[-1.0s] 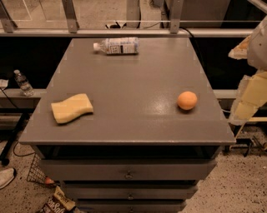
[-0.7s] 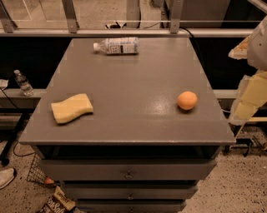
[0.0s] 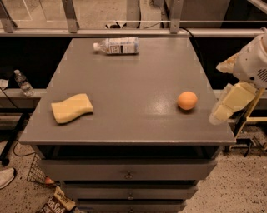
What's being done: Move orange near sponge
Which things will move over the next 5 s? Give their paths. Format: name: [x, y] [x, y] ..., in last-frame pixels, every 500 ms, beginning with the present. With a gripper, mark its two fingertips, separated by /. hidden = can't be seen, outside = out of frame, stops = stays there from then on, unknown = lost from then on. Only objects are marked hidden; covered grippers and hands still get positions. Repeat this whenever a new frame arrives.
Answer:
orange: [187, 101] [187, 101] [187, 101] [187, 101] [186, 103] [184, 99] [182, 95] [171, 94] [142, 99] [119, 104] [105, 107]
robot gripper: [213, 121]/[217, 68] [196, 120]/[204, 73] [186, 119]/[194, 74] [183, 118]/[189, 81] [181, 112]/[183, 94] [180, 109]/[181, 90] [178, 105]/[178, 87] [168, 104]/[167, 86] [139, 109]/[137, 90] [118, 114]/[113, 95] [105, 118]/[99, 98]

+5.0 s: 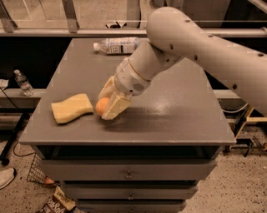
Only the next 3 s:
orange: [105, 107] [102, 110] [100, 111] [99, 111] [100, 111] [101, 111] [102, 111]
robot gripper: [105, 118]/[99, 98] [101, 120]/[96, 100] [99, 121]/[94, 102] [98, 122]/[93, 102] [101, 125]/[93, 99] [104, 130]/[93, 94] [108, 135]/[93, 89]

